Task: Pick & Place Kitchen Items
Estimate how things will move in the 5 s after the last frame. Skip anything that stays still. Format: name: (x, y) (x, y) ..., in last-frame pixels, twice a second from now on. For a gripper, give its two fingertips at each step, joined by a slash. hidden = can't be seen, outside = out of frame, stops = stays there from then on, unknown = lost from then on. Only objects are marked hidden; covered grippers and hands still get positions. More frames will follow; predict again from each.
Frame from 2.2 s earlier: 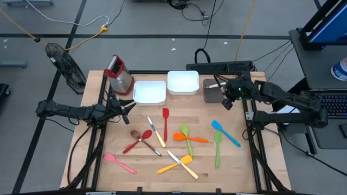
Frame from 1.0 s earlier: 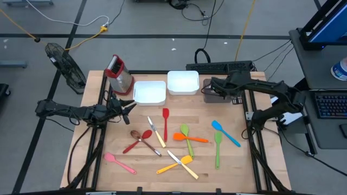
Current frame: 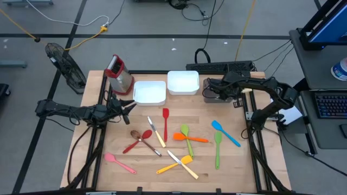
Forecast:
cream-handled knife: (233, 90) (234, 89) (231, 88) (229, 88) (228, 87) (227, 87) (226, 87) (223, 86) hidden hidden (221, 86)
robot's right gripper: (241, 93)/(241, 91) (242, 90)/(242, 88) (238, 88)/(238, 87) (236, 88)/(236, 86) (235, 88)/(234, 86) (235, 87)/(235, 86) (233, 88)/(233, 86) (231, 87)/(231, 85) (232, 87)/(232, 86) (223, 91)/(223, 91) (204, 100)/(204, 100)

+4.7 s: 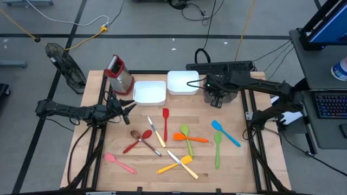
robot's right gripper: (215, 93)/(215, 93) (199, 106)/(199, 106) (187, 124)/(187, 124) (191, 143)/(191, 143) (198, 159)/(198, 159) (197, 166)/(197, 166) (196, 167)/(196, 167) (196, 164)/(197, 162) (194, 166)/(196, 162) (185, 171)/(187, 166) (181, 172)/(183, 168)

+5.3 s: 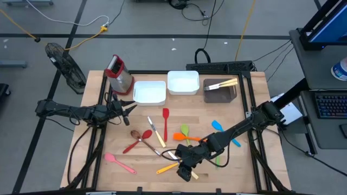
robot's right gripper: (177, 173)/(179, 168) (184, 170)/(186, 166) (187, 174)/(190, 170) (185, 171)/(189, 167) (185, 171)/(188, 167) (185, 171)/(188, 167) (186, 170)/(189, 167) stops

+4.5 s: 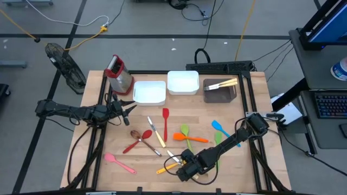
cream-handled knife: (183, 165) (183, 165) (183, 165) (183, 165) (183, 164) (183, 164) (183, 164) (182, 163) (180, 162) (172, 151) (155, 150)
robot's right gripper: (187, 169)/(190, 167) (187, 168)/(190, 167) (191, 166)/(193, 165) (192, 166)/(193, 165) (189, 167)/(190, 166) (187, 168)/(189, 166) (185, 169)/(187, 168) (185, 169)/(186, 168) (182, 167)/(183, 166) (175, 156)/(176, 154) (159, 156)/(159, 154)

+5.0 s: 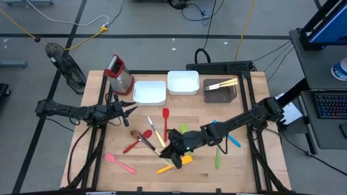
cream-handled knife: (155, 150) (160, 147) (164, 143) (174, 125) (198, 101) (207, 94) (213, 91) (218, 89) (220, 89) (219, 91) (219, 93)
robot's right gripper: (159, 156)/(159, 154) (155, 156)/(155, 154) (162, 146)/(163, 144) (177, 132)/(178, 130) (203, 106)/(204, 105) (230, 85)/(231, 83) (239, 83)/(239, 81) (233, 83)/(233, 81) (232, 82)/(232, 80) (229, 87)/(228, 85) (227, 90)/(227, 87)

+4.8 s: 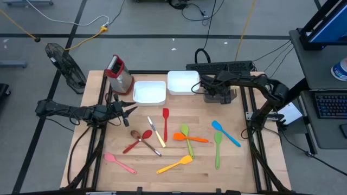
robot's left gripper: (136, 103)/(138, 107) (136, 103)/(138, 107) (136, 103)/(138, 107) (136, 103)/(138, 106) (136, 102)/(137, 106) (136, 103)/(138, 106) (138, 103)/(140, 107) (149, 111)/(150, 114) (159, 119)/(161, 121) (158, 132)/(160, 131) (159, 129)/(162, 129)
robot's right gripper: (227, 90)/(227, 88) (227, 90)/(227, 87) (228, 86)/(227, 82) (221, 94)/(222, 92) (207, 95)/(207, 95) (217, 96)/(217, 96) (223, 99)/(223, 99) (227, 98)/(227, 97) (230, 99)/(230, 98) (231, 102)/(231, 102) (231, 103)/(231, 103)

